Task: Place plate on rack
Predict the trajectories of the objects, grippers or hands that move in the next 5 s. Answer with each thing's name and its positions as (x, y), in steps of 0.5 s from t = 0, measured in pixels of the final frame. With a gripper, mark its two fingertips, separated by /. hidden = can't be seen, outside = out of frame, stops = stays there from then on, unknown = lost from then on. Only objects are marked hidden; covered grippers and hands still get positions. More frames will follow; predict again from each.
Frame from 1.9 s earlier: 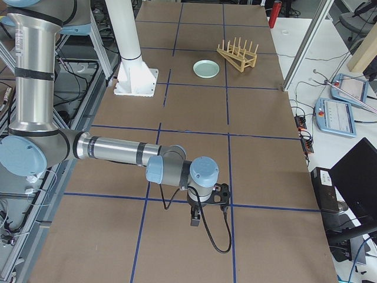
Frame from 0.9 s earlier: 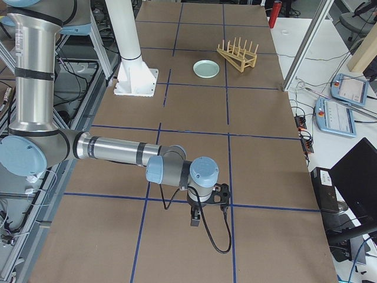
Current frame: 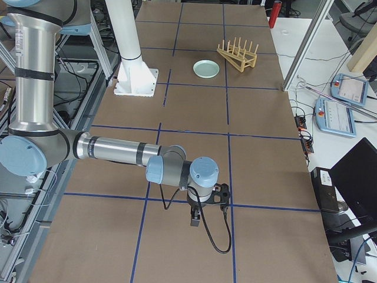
pale green plate: (206, 69) (206, 69) (206, 69) (206, 69) (206, 69) (206, 69) (206, 69) (207, 69) (211, 63) (226, 49) (241, 34)
robot's left gripper: outside (220, 6)/(221, 10) (213, 34)/(216, 38) (203, 59)/(206, 66) (208, 70)/(211, 77) (210, 73)/(213, 80) (209, 75)/(211, 82) (209, 79)/(210, 80) (214, 69)/(214, 69) (229, 44)/(229, 44) (249, 20)/(250, 20)

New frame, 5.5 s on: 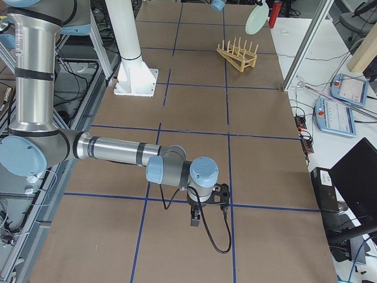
pale green plate: (257, 19) (254, 24) (252, 29) (251, 33) (251, 36) (251, 40) (249, 44) stops
robot's left gripper: (261, 9)/(261, 9) (255, 16)/(255, 16) (254, 22)/(254, 22) (255, 25)/(255, 25) (256, 28)/(256, 28) (254, 33)/(254, 33) (252, 38)/(252, 37) (252, 39)/(252, 39) (251, 40)/(252, 38) (250, 35)/(255, 28) (246, 25)/(249, 24)

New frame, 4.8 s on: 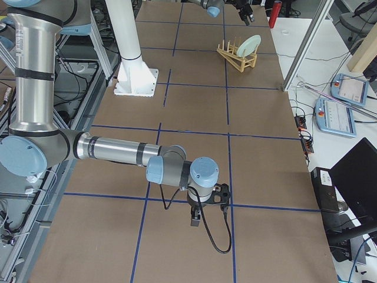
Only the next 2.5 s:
robot's left gripper: (248, 28)/(252, 25) (239, 19)/(240, 21) (225, 6)/(223, 11) outside/(212, 2) outside/(205, 0) outside

